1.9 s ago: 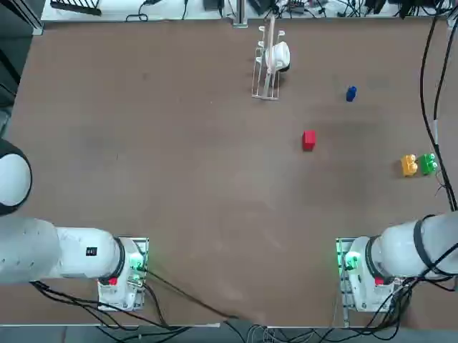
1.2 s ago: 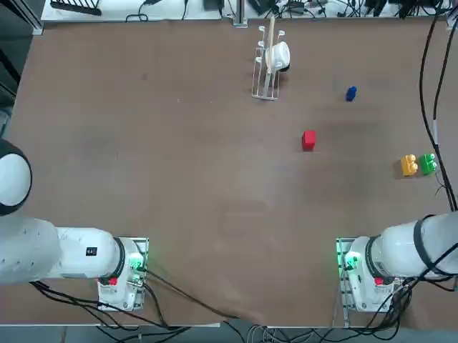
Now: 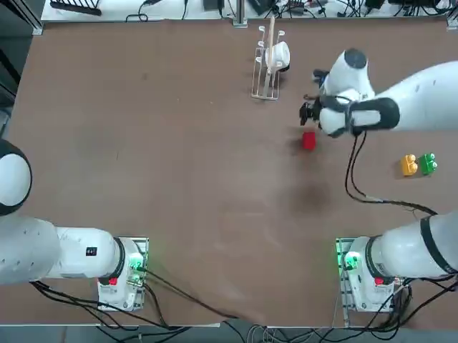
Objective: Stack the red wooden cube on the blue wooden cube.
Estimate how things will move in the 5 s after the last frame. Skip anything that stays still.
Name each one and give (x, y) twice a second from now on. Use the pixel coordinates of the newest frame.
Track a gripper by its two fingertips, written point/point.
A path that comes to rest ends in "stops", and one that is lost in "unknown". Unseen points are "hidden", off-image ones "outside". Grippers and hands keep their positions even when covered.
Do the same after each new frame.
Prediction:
red wooden cube: (309, 141) (309, 141) (309, 141) (309, 141) (309, 141) (313, 120) (346, 74) (351, 74) (356, 74) (356, 81) (357, 83)
right gripper: (302, 125)/(321, 127) (303, 135)/(320, 136) (301, 138)/(318, 140) (300, 141)/(317, 143) (302, 141)/(316, 142) (306, 120)/(320, 121) (339, 76)/(354, 76) (343, 77)/(358, 76) (348, 78)/(363, 76) (348, 84)/(363, 83) (349, 86)/(364, 84)

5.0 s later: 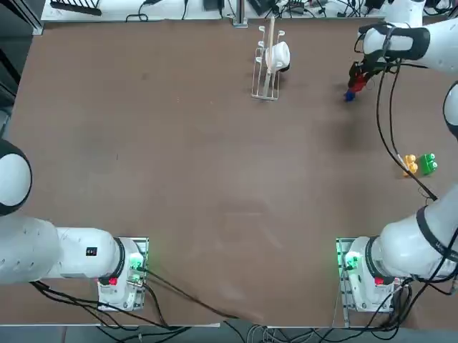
right gripper: (349, 86)/(364, 84) (349, 86)/(364, 85) (349, 86)/(364, 85) (349, 86)/(364, 85) (349, 86)/(364, 85) (348, 86)/(366, 84) (348, 86)/(366, 84) (354, 66)/(372, 64) (370, 37)/(390, 37) outside outside

